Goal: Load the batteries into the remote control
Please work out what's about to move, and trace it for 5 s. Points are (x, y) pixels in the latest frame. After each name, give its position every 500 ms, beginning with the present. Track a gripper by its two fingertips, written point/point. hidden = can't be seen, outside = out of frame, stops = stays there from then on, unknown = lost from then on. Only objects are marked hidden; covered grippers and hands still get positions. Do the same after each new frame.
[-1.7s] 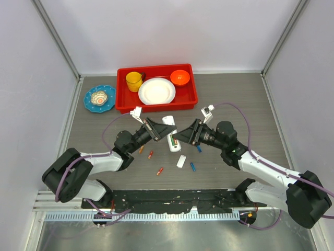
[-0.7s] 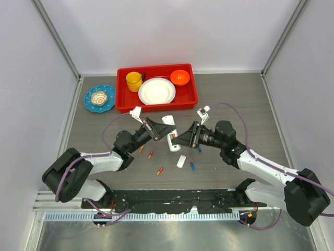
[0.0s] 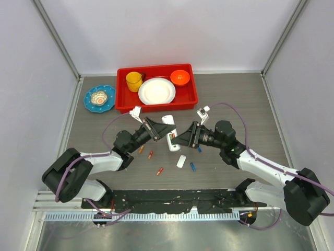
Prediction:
white remote control: (171, 133) (171, 133) (160, 132) (151, 143) (145, 145) (148, 146) stops
white battery cover: (181, 161) (181, 161) (181, 161) (181, 161) (181, 161) (181, 161) (180, 162) (175, 156) (181, 151) (183, 150) hidden
red and orange battery: (174, 139) (174, 138) (164, 137) (155, 149) (150, 151) (152, 152) stops
robot's left gripper: (175, 126)/(175, 125) (175, 125)/(175, 125) (164, 126)/(164, 125) (153, 135)/(153, 135) (148, 137)/(148, 137) (150, 138)/(151, 138) stops
robot's right gripper: (172, 141)/(175, 142) (172, 140)/(176, 141) (186, 130)/(193, 131) (183, 154)/(194, 152) (185, 155)/(186, 155) (184, 164)/(185, 164) (183, 166)/(183, 166) (176, 159)/(176, 159) (174, 148)/(176, 148) (174, 148)/(183, 145) (181, 153)/(191, 151)

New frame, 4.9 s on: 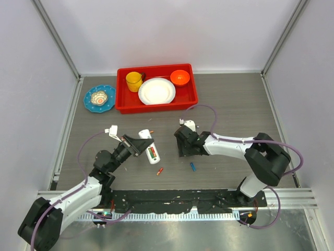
white remote control: (149, 146) (149, 146) (149, 146) (151, 146) (157, 138) (164, 136) (165, 137) stops
white battery cover: hidden hidden hidden hidden (187, 138) (180, 142) hidden hidden hidden hidden hidden
red and orange battery: (154, 152) (153, 152) (154, 152) (155, 152) (161, 143) (167, 140) hidden hidden hidden hidden hidden
robot's left gripper: (152, 139)/(152, 139) (151, 139)/(152, 138) (152, 139)/(153, 139) (153, 139)/(154, 139) (159, 130)/(160, 129) (166, 130)/(167, 128) (167, 129)/(168, 128) (169, 131)/(170, 130) stops
robot's right gripper: (182, 153)/(192, 151) (182, 152)/(191, 150) (183, 152)/(190, 150) (184, 152)/(189, 151) (187, 142)/(193, 141) (181, 145)/(186, 142) (170, 145)/(176, 143) stops

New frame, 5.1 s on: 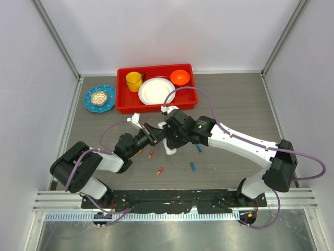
robot's right gripper: (169, 145)/(175, 142) (170, 144)/(175, 142) (170, 144)/(175, 142) (170, 144)/(175, 142) (169, 144)/(176, 141) (168, 143)/(178, 140) (165, 140)/(177, 136) (180, 137)/(190, 136) (175, 141)/(182, 141) (172, 141)/(176, 141) (172, 141)/(175, 141)

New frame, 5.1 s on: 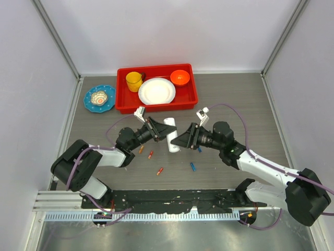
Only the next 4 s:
white remote control: (172, 135) (171, 134) (172, 135) (194, 120) (213, 109) (218, 112) (220, 115) stops
robot's left gripper: (176, 128)/(176, 127) (176, 128)/(176, 127) (176, 129)/(176, 127) (171, 123)/(170, 117) (150, 132)/(158, 127) (146, 140)/(155, 136) (145, 142)/(155, 138) (145, 143)/(155, 138) (136, 145)/(149, 139)
robot's right gripper: (171, 142)/(175, 142) (170, 143)/(172, 144) (170, 142)/(171, 143) (179, 136)/(182, 136) (220, 127)/(225, 126) (224, 123)/(228, 122) (225, 125)/(229, 124) (218, 126)/(226, 125) (209, 122)/(223, 125)

